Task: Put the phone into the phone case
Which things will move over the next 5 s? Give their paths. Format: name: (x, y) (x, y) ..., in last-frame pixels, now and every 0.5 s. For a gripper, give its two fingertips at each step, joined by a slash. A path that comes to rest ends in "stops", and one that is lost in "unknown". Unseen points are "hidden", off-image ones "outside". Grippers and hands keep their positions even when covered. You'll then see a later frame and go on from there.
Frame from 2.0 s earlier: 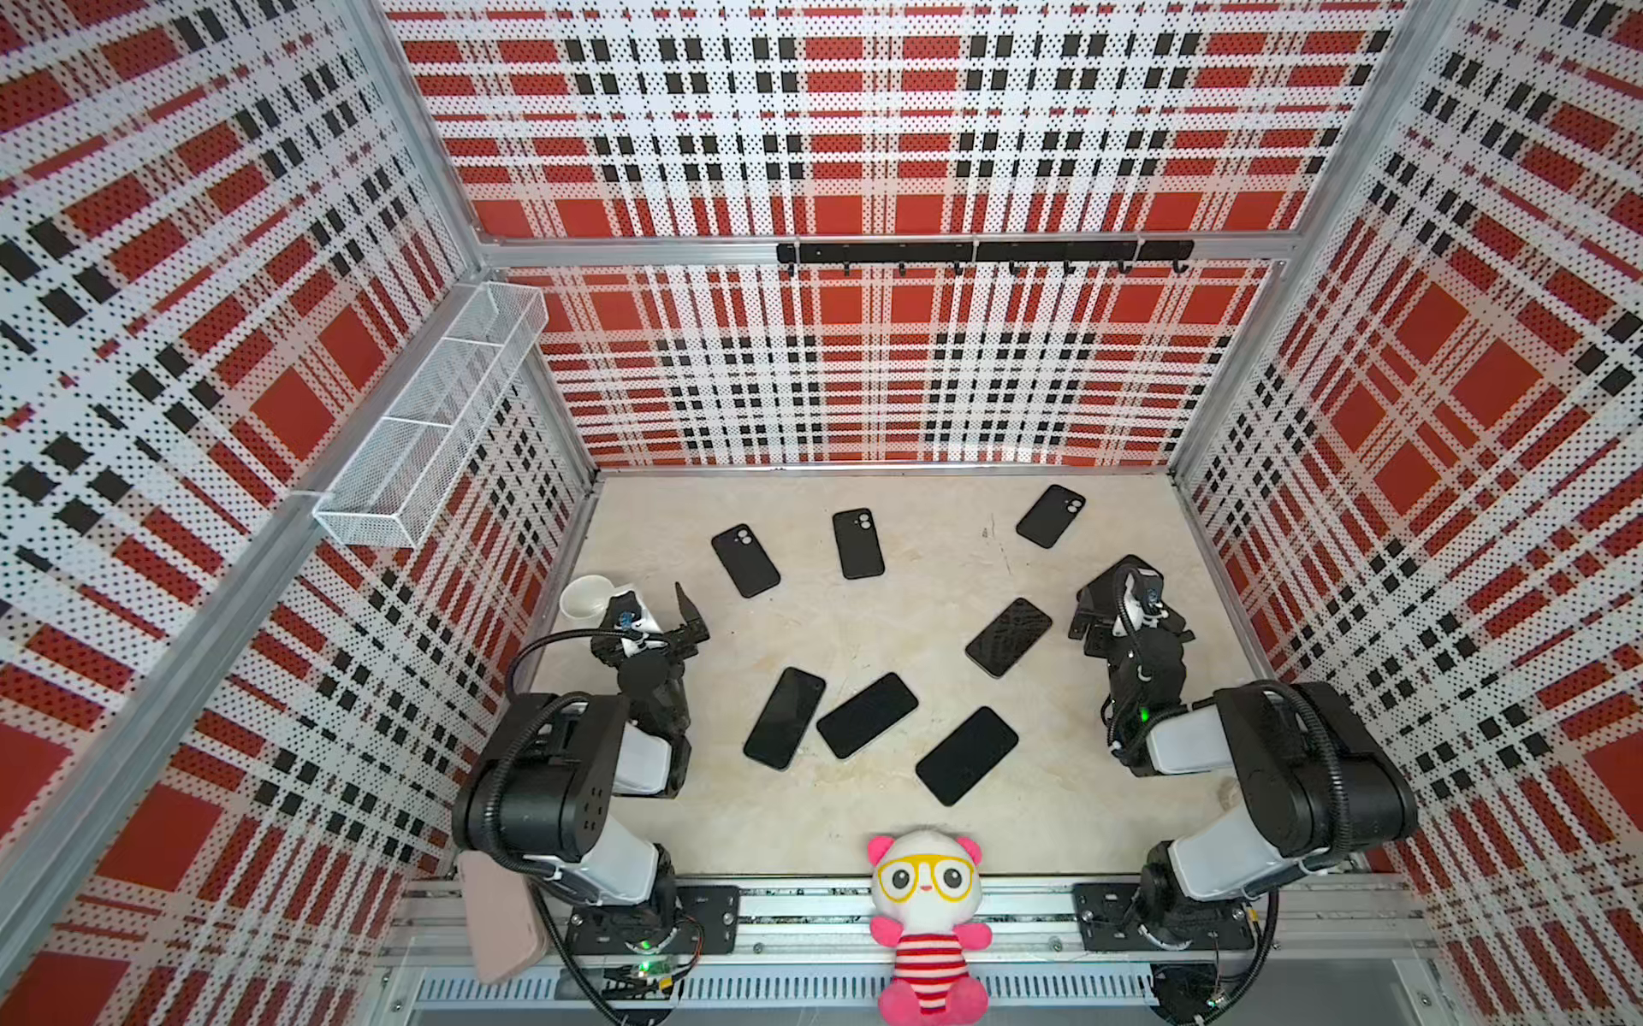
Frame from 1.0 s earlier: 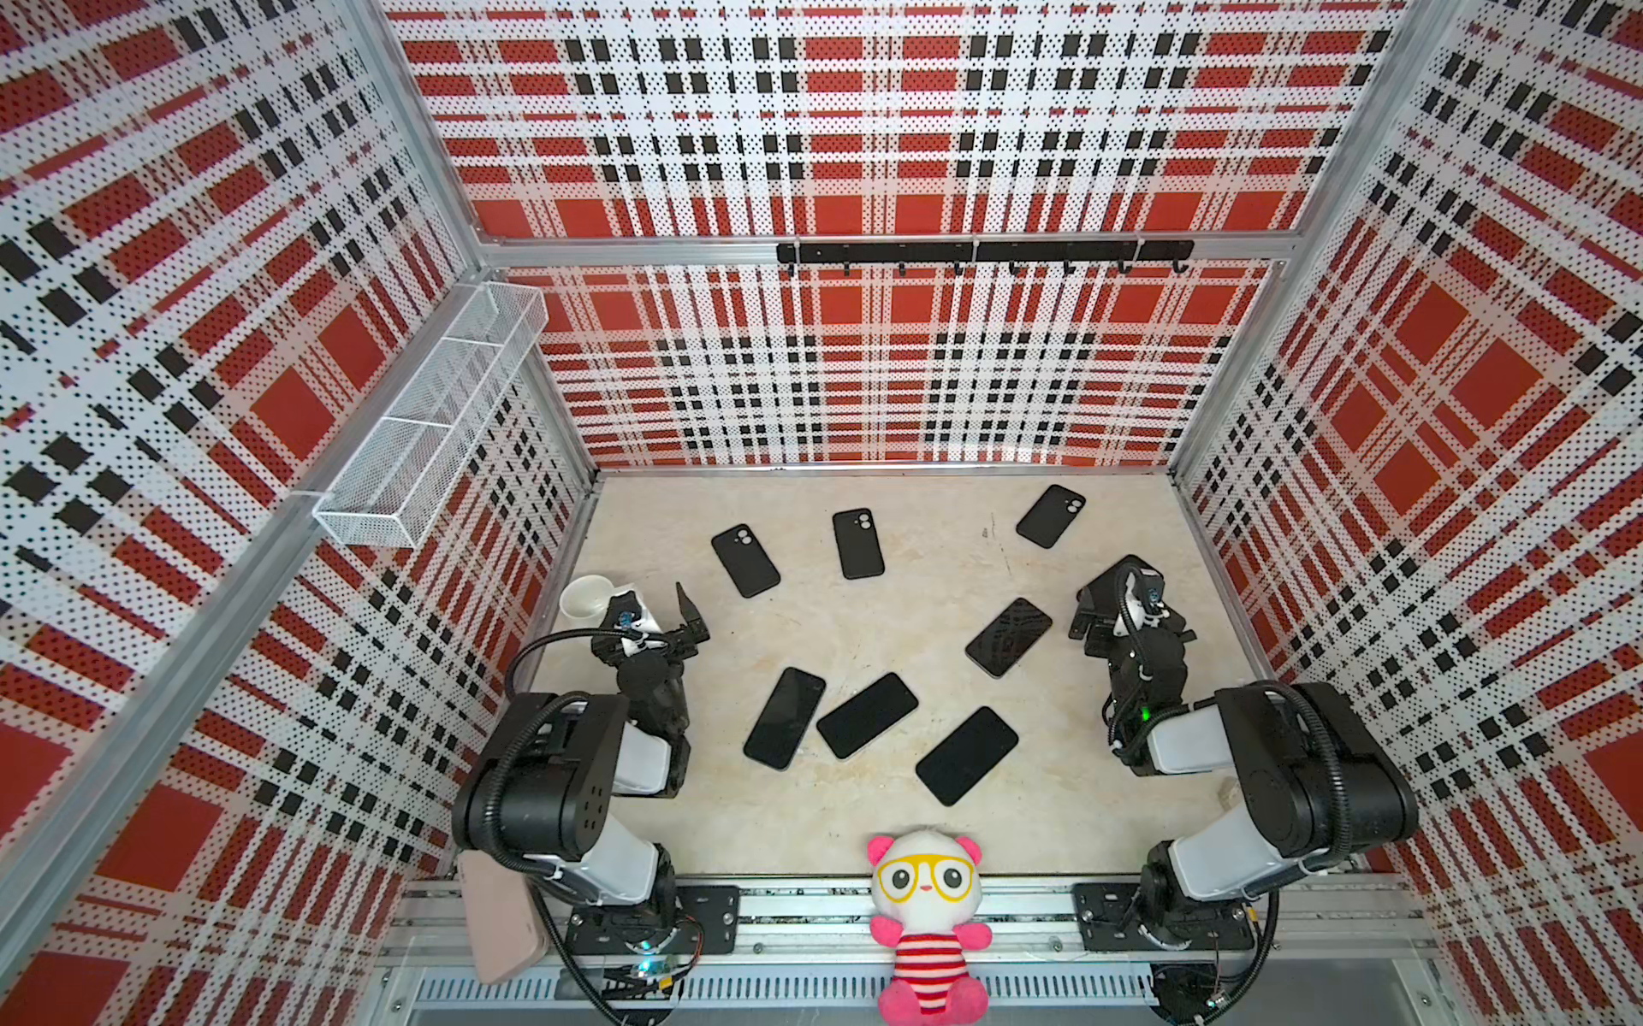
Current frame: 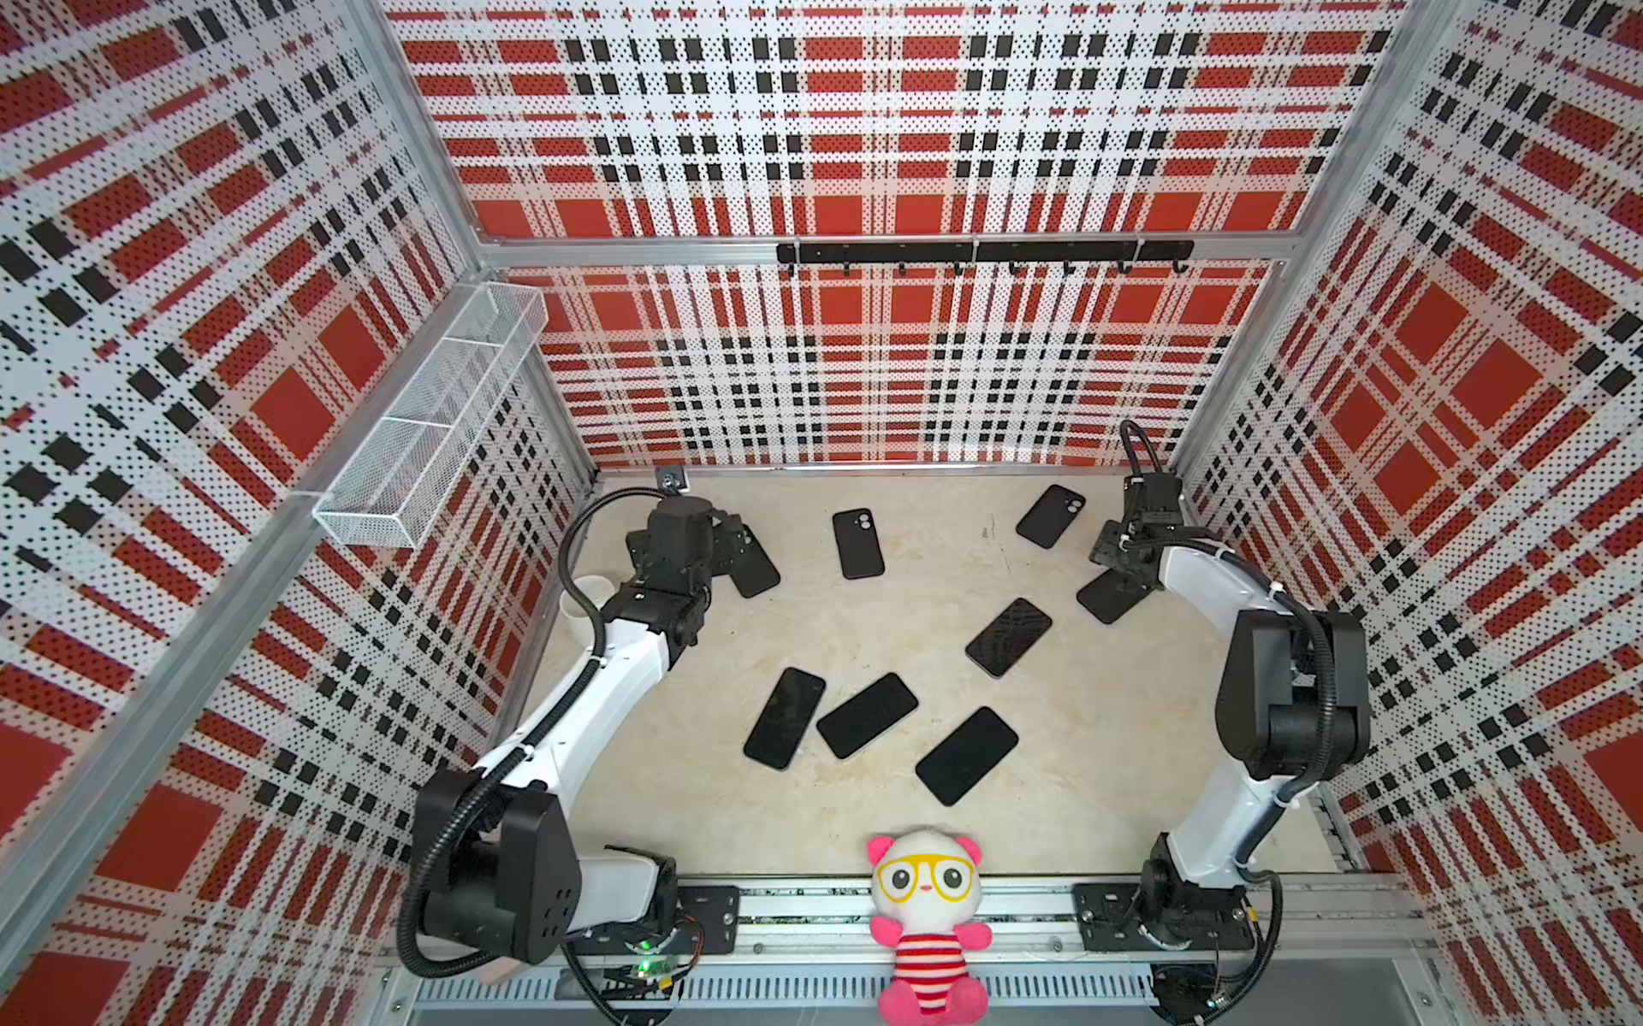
black phone case: (1117, 590) (1117, 590) (1118, 589) (1119, 580) (1085, 570) (965, 612) (916, 628) stops
robot's left gripper: (655, 534)/(723, 522) (655, 553)/(720, 543) (650, 554)/(715, 542) (645, 555)/(710, 543) (643, 562)/(707, 549) (644, 565)/(707, 552) (646, 568)/(709, 556) (652, 571)/(716, 561) (725, 591)/(787, 600) (758, 653)/(812, 678) (771, 681)/(822, 711)
robot's right gripper: (1108, 547)/(1148, 564) (1101, 563)/(1123, 573) (1098, 567)/(1111, 573) (1107, 571)/(1108, 571) (1041, 545)/(1043, 545) (919, 632)/(919, 631) (913, 648)/(913, 646) (909, 655)/(908, 637) (921, 630)/(948, 574) (975, 621)/(1034, 599) (983, 631)/(1043, 616)

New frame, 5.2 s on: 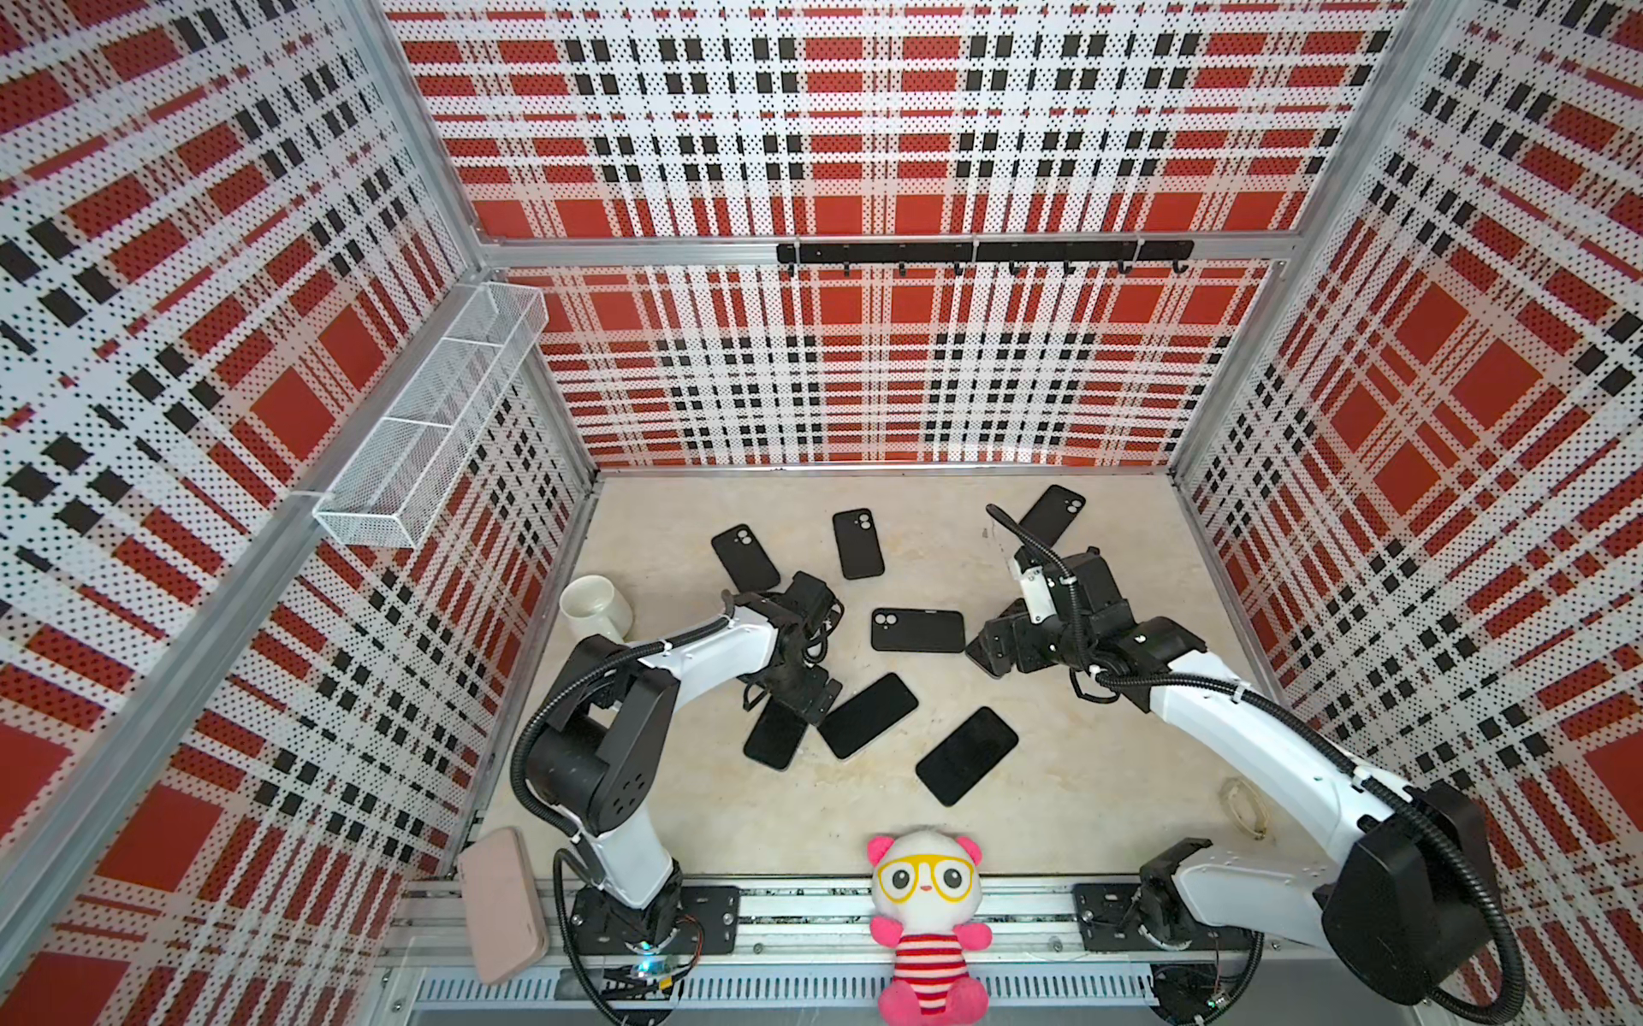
black smartphone: (786, 718) (786, 718) (783, 703) (801, 669) (801, 669) (801, 669) (804, 657) (807, 640) (811, 624) stops
robot's left gripper: (771, 683)/(821, 713) (777, 685)/(820, 712) (777, 667)/(817, 689) (785, 624)/(826, 637) (780, 645)/(832, 667) (776, 659)/(825, 686) (778, 655)/(822, 679) (787, 654)/(825, 672) (794, 624)/(835, 623) (803, 629)/(823, 598) (806, 641)/(816, 604)
robot's right gripper: (984, 636)/(1044, 621) (988, 644)/(1048, 627) (970, 644)/(1026, 624) (888, 669)/(930, 642) (889, 659)/(936, 636) (904, 655)/(954, 635) (905, 655)/(955, 635) (904, 659)/(953, 639) (873, 668)/(914, 650) (839, 668)/(871, 651) (823, 638)/(843, 626)

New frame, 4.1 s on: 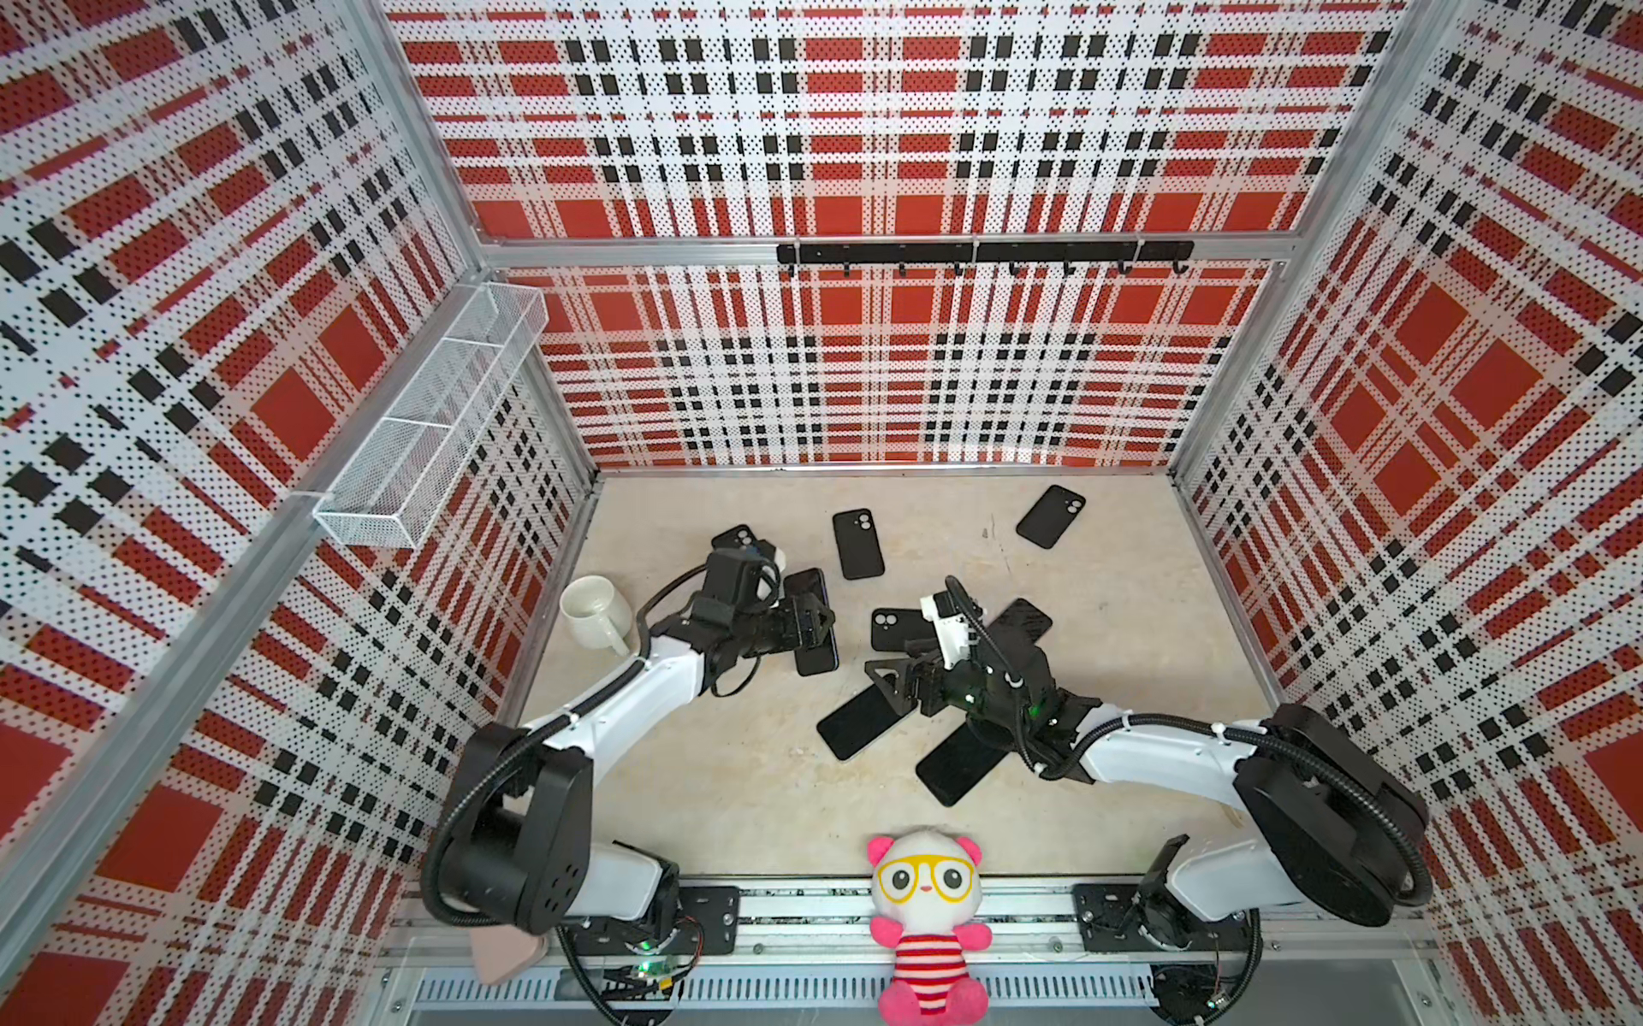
black smartphone: (811, 621) (816, 621) (820, 621) (827, 618) (841, 605) (855, 593) (933, 590) (990, 592) (965, 610) (950, 613) (936, 616)
robot's left gripper: (794, 627)/(832, 617) (804, 623)/(820, 590) (807, 639)/(816, 602) (808, 632)/(815, 596) (808, 631)/(814, 602) (791, 601)/(814, 560) (811, 553)/(859, 535) (852, 573)/(892, 571) (864, 597)/(896, 596) (867, 616)/(895, 614) (870, 617)/(895, 616)
robot's right gripper: (868, 665)/(906, 648) (835, 661)/(863, 645) (822, 635)/(840, 625) (818, 641)/(832, 632) (827, 633)/(831, 631) (870, 612)/(873, 610) (992, 582)/(996, 582) (1001, 598)/(1005, 600) (980, 613)/(983, 615) (969, 609)/(972, 611) (958, 615)/(962, 617)

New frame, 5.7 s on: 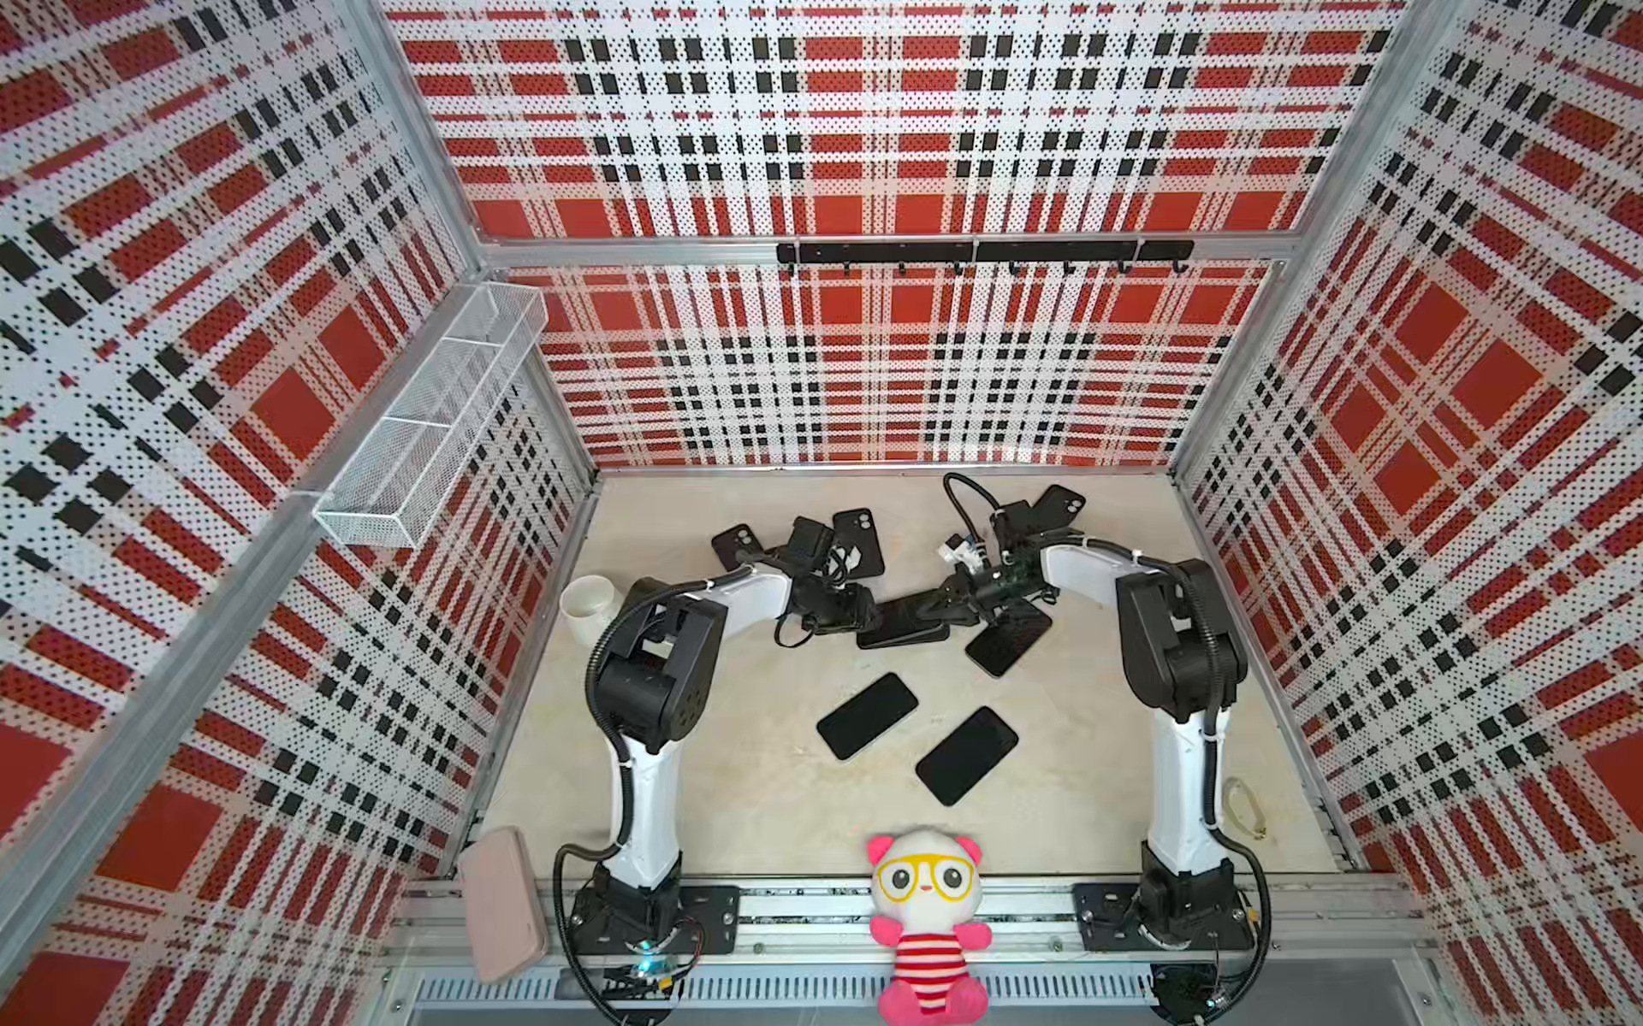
robot's right gripper: (919, 617)/(922, 620) (905, 614)/(921, 623) (926, 599)/(945, 603) (937, 609)/(948, 611) (935, 617)/(941, 618) (935, 623)/(939, 624) (933, 635)/(937, 636) (926, 639)/(929, 640) (921, 641)/(925, 642) (919, 640)/(927, 640) (943, 633)/(957, 634)

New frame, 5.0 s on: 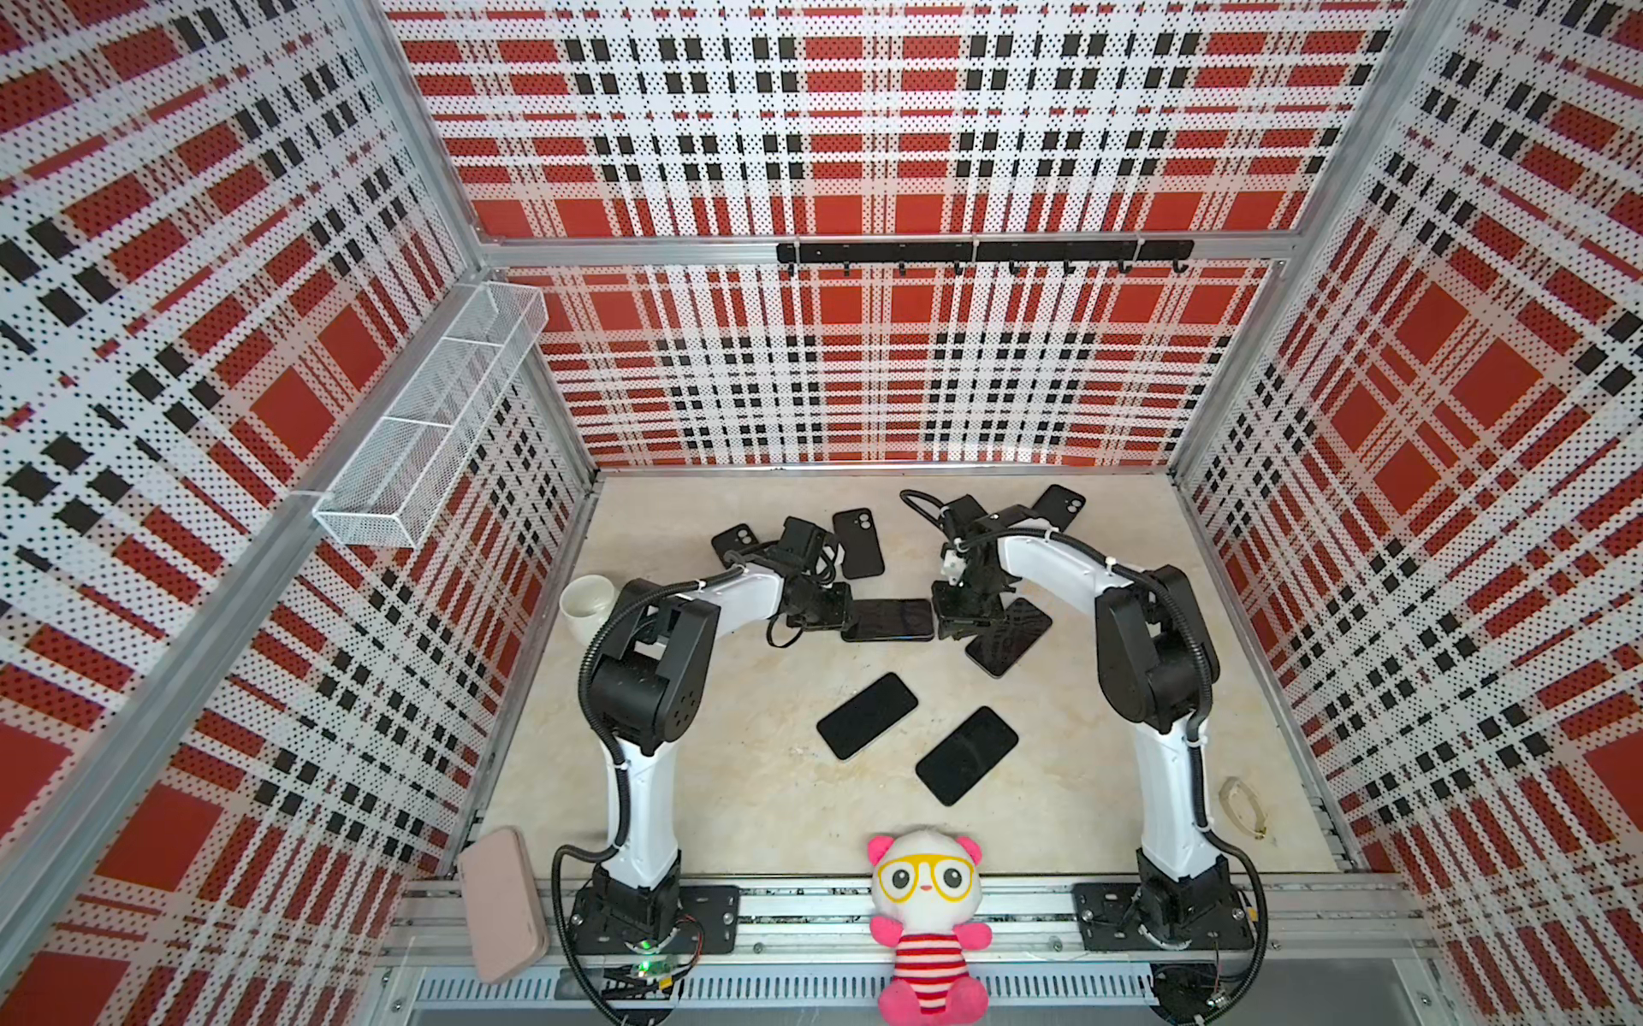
robot's right gripper: (941, 635)/(955, 636) (938, 631)/(950, 633) (933, 633)/(936, 634) (931, 635)/(936, 637) (932, 644)/(936, 645) (931, 639)/(937, 640) (939, 590)/(949, 590) (934, 594)/(942, 593) (932, 606)/(938, 605) (933, 613)/(938, 613) (932, 623)/(936, 623)

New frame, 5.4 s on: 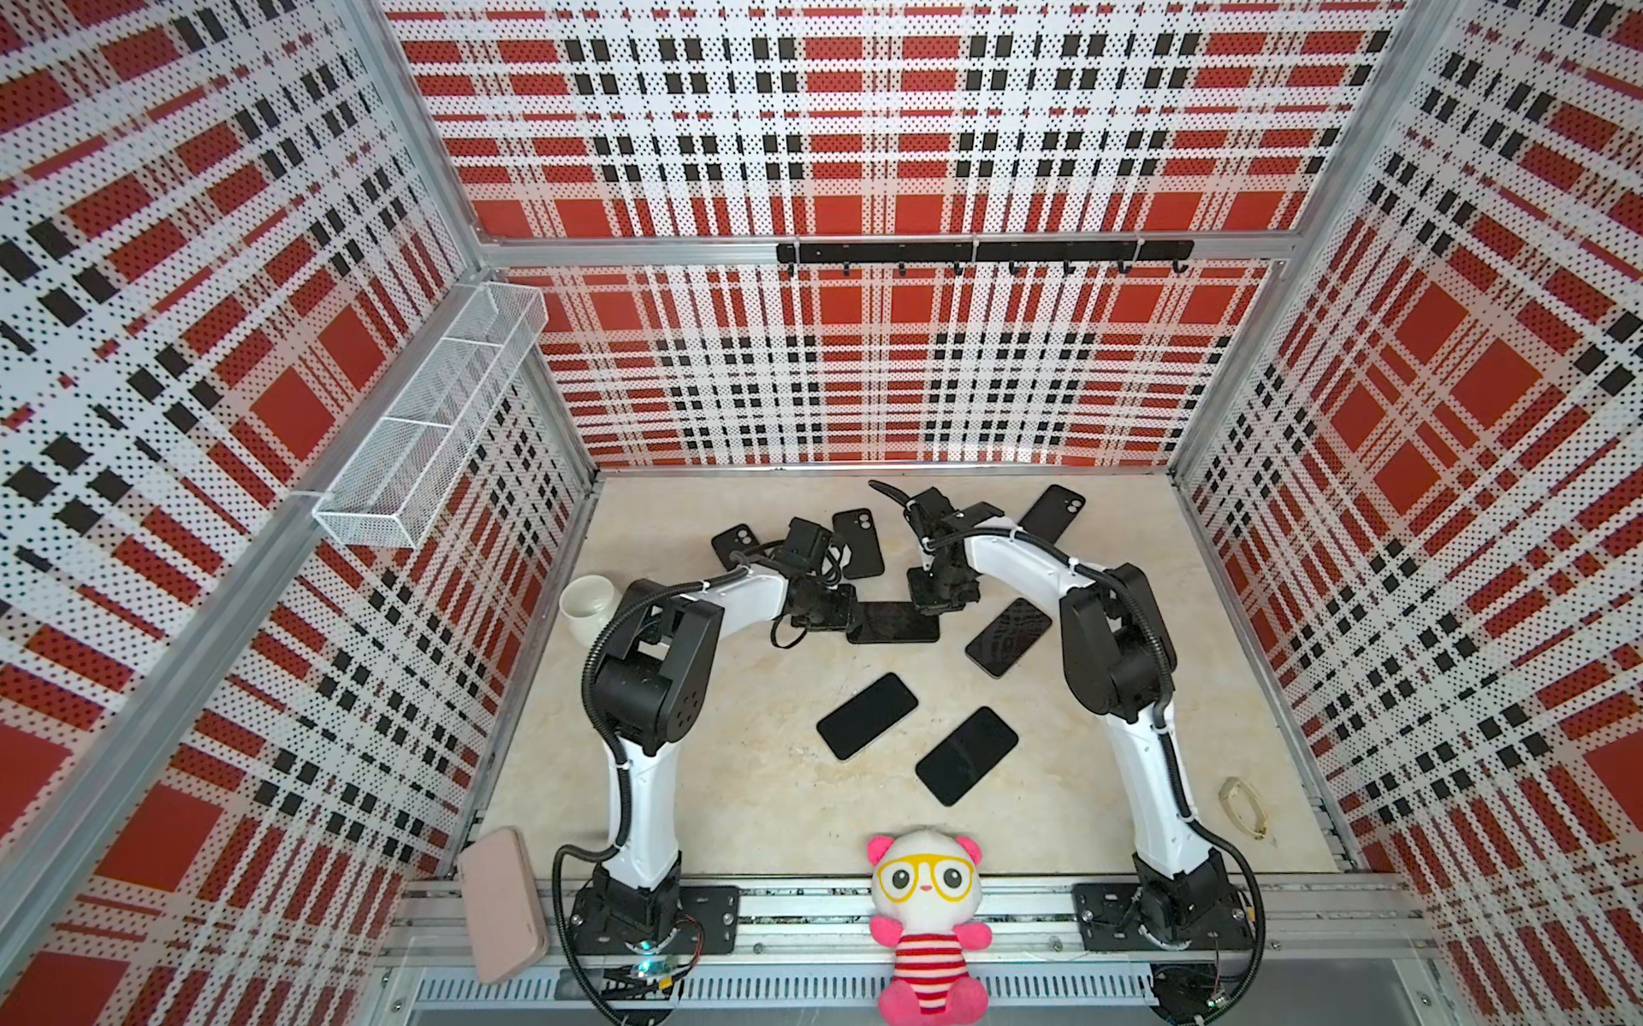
black phone case: (893, 621) (893, 621) (893, 621) (893, 621) (893, 621) (893, 621) (904, 616) (933, 581) (960, 534) stops
black smartphone: (893, 621) (893, 621) (893, 621) (893, 621) (893, 621) (893, 621) (904, 614) (933, 581) (960, 534) stops
robot's left gripper: (845, 621)/(863, 621) (845, 620)/(862, 621) (830, 616)/(850, 616) (785, 586)/(805, 584) stops
robot's right gripper: (925, 616)/(936, 615) (918, 620)/(935, 617) (910, 611)/(947, 582) (915, 637)/(919, 585) (914, 644)/(912, 595) (914, 643)/(914, 602) (919, 644)/(926, 605) (943, 610)/(970, 579) (958, 540)/(999, 533) stops

